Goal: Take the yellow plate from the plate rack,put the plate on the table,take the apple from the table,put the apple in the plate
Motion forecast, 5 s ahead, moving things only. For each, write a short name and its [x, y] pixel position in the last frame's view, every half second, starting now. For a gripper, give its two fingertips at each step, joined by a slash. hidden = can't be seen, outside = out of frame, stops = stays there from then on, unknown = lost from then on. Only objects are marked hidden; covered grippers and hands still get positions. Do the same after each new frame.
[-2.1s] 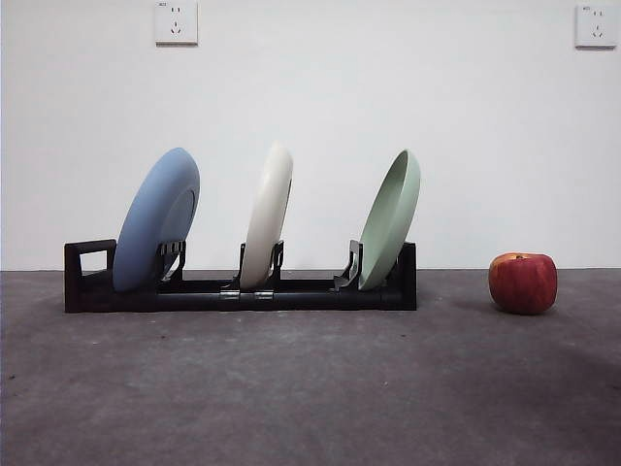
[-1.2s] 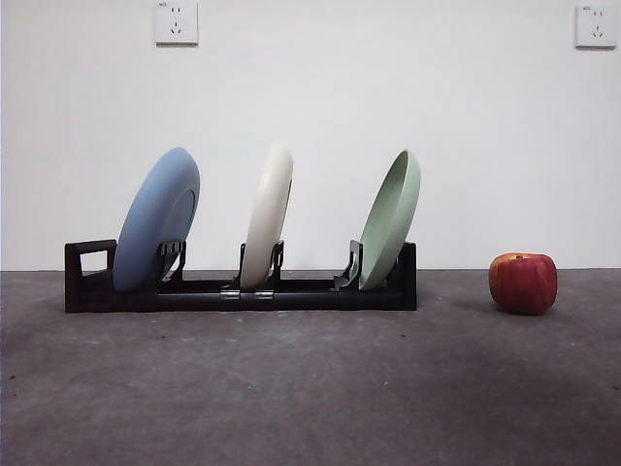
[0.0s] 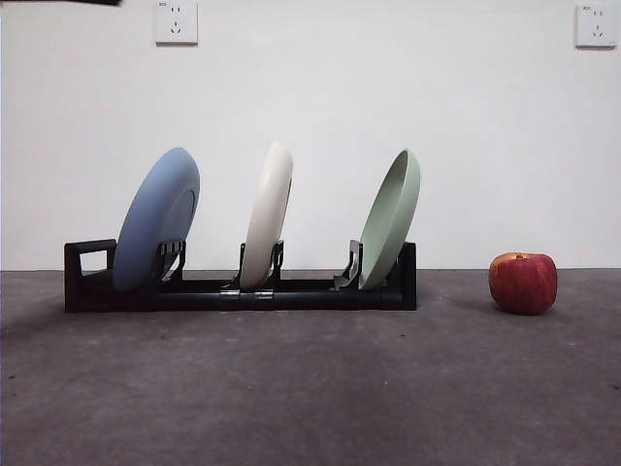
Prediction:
pale yellow plate: [268, 217] [268, 217] [268, 217] [268, 217] [268, 217] [268, 219] [287, 189] [340, 114] [415, 85] [453, 215] [459, 298]
left gripper: [119, 4]/[121, 1] [223, 60]/[227, 56] [268, 120]/[299, 91] [261, 162]/[319, 121] [266, 190]/[319, 162] [284, 177]/[293, 178] [299, 134]/[308, 134] [313, 91]/[322, 90] outside [477, 207]/[485, 222] [477, 311]/[481, 328]

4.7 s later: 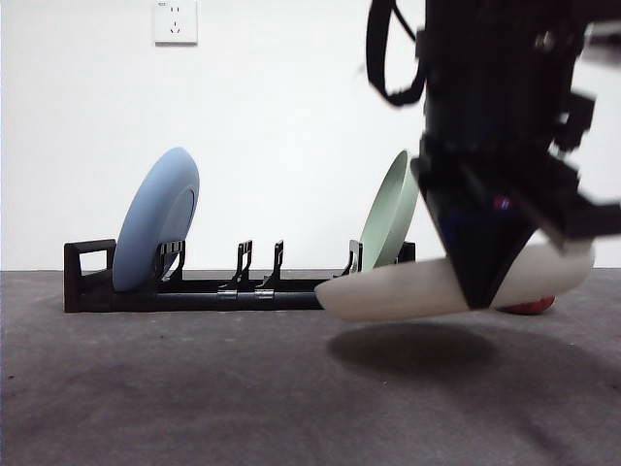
pale yellow plate: [456, 281] [462, 309] [467, 331] [466, 341] stops
red apple: [523, 283] [523, 283] [523, 283] [523, 283] [523, 283] [523, 283] [523, 283] [523, 283] [521, 282] [535, 220] [484, 216]
left gripper: [475, 293]/[478, 310] [479, 323]/[483, 339] [473, 348]/[476, 366] [422, 311]/[462, 358] outside outside outside outside outside outside outside
right gripper: outside outside outside outside outside [531, 95]/[611, 121] [503, 188]/[584, 206] [484, 262]/[563, 275] [492, 277]/[555, 287] [504, 219]/[572, 229] [448, 215]/[528, 223]

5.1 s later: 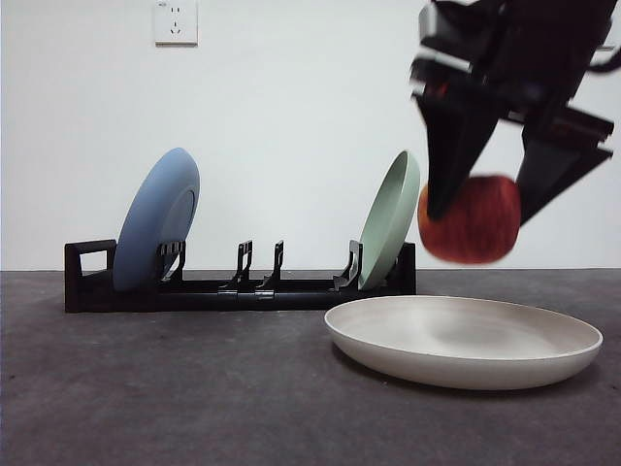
red apple: [470, 219] [461, 259] [455, 294] [452, 309] stops
right gripper: [433, 219]/[515, 226] [423, 260]/[505, 270] [416, 295]/[498, 307] [405, 308]/[502, 325] [425, 232]/[541, 266] [540, 64]/[605, 105] outside outside outside outside outside

